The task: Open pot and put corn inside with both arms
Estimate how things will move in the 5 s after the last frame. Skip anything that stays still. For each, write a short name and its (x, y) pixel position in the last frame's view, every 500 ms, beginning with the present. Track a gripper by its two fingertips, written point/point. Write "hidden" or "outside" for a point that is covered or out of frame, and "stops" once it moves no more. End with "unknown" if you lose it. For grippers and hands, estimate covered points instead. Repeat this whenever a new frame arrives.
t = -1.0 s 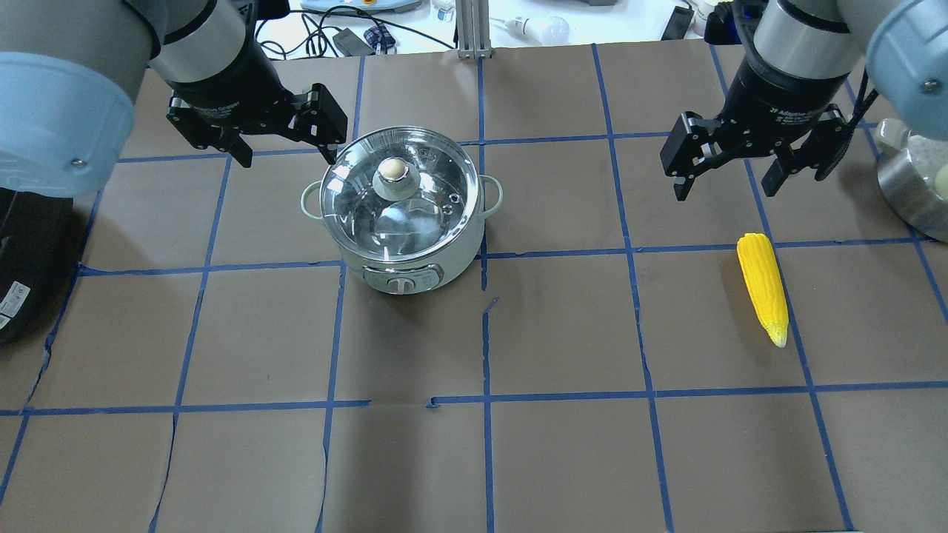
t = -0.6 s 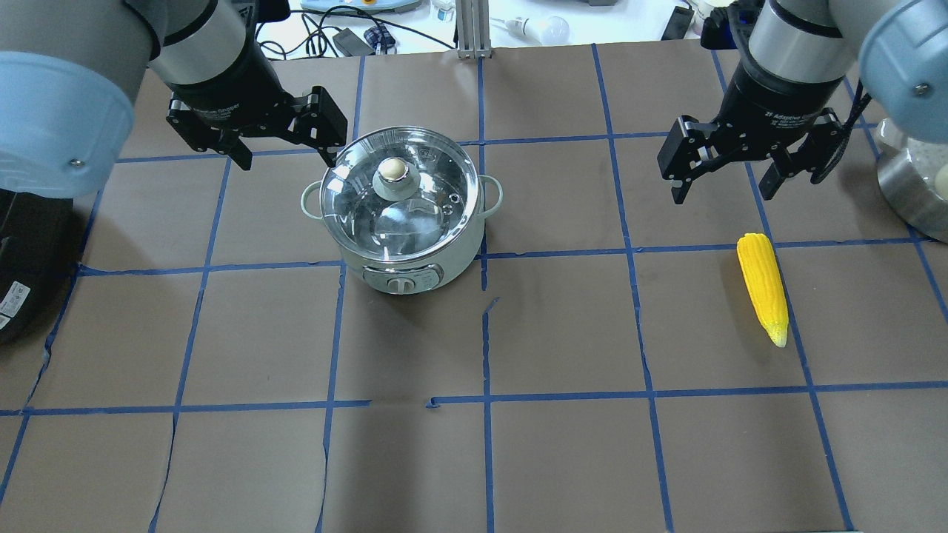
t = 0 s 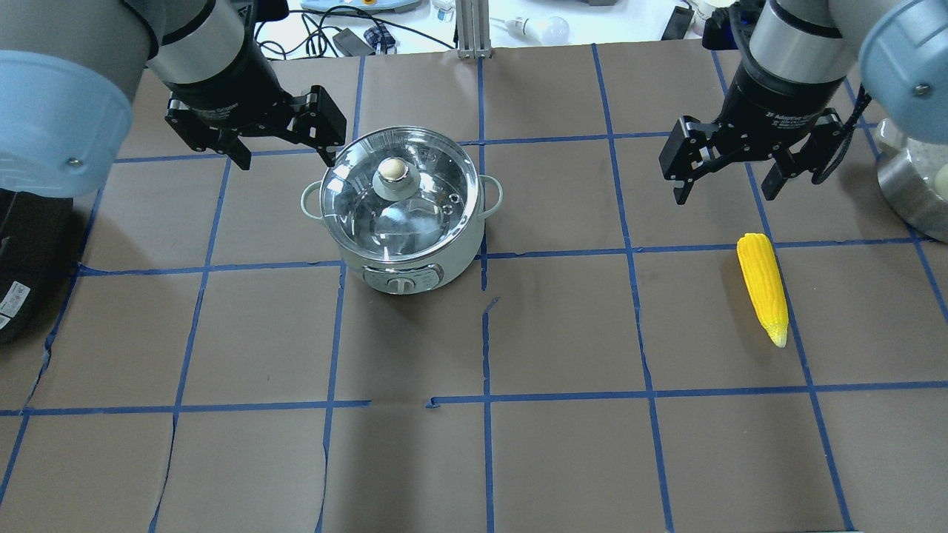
glass pot lid: (400, 192) (400, 192) (400, 192) (400, 192) (400, 192) (404, 191) (376, 167) (321, 178) (271, 205) (220, 232) (216, 243)
yellow corn cob: (763, 287) (763, 287) (763, 287) (763, 287) (763, 287) (763, 287) (763, 287) (762, 288) (761, 288) (760, 289) (711, 246)
robot's left gripper: (252, 163)/(330, 160) (261, 167)/(337, 161) (321, 169)/(388, 160) (363, 170)/(423, 161) (371, 173)/(428, 166) (384, 175)/(417, 171) (356, 150)/(387, 145) (276, 136)/(307, 130) (198, 172)/(228, 168) (192, 216)/(219, 213) (199, 242)/(227, 238)
robot's right gripper: (681, 198)/(762, 195) (681, 198)/(762, 195) (680, 199)/(760, 196) (679, 216)/(759, 213) (689, 216)/(768, 211) (714, 206)/(788, 205) (751, 246)/(820, 251) (738, 270)/(798, 272) (734, 280)/(792, 281) (737, 289)/(781, 290) (750, 278)/(776, 278)

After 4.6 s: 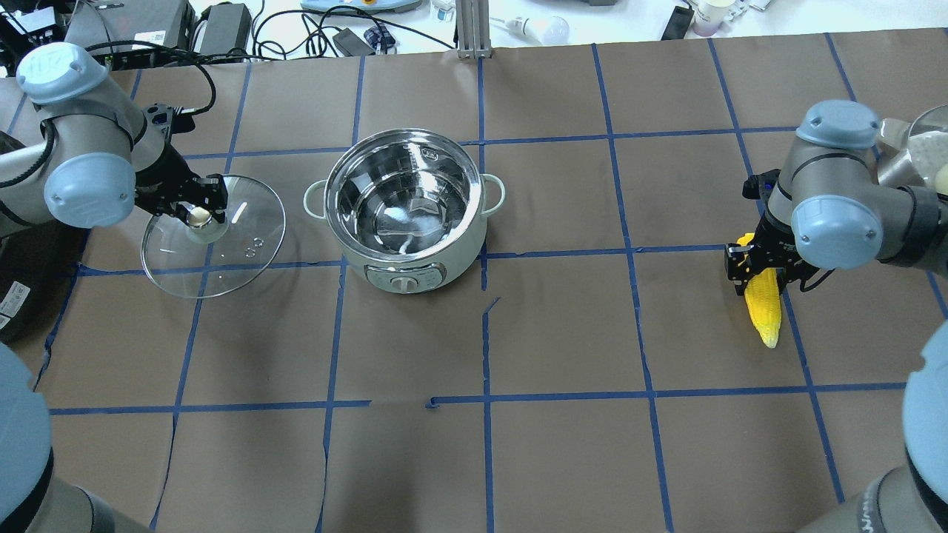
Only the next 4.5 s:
glass pot lid: (213, 235) (217, 244) (220, 253) stops
yellow corn cob: (760, 289) (703, 239) (647, 190) (568, 159) (459, 154) (429, 176) (422, 192) (419, 201) stops
robot's left gripper: (193, 221)/(221, 218) (200, 243)/(228, 240) (178, 229)/(229, 224) (174, 180)/(236, 178) (197, 168)/(269, 163) (199, 186)/(277, 183) stops
robot's right gripper: (740, 290)/(778, 290) (750, 272)/(777, 272) (681, 205)/(708, 202) (545, 147)/(566, 144) (450, 152)/(470, 147) (420, 173)/(440, 169) (395, 184)/(444, 172) (421, 145)/(480, 132) (532, 102)/(596, 96) (634, 139)/(704, 134)

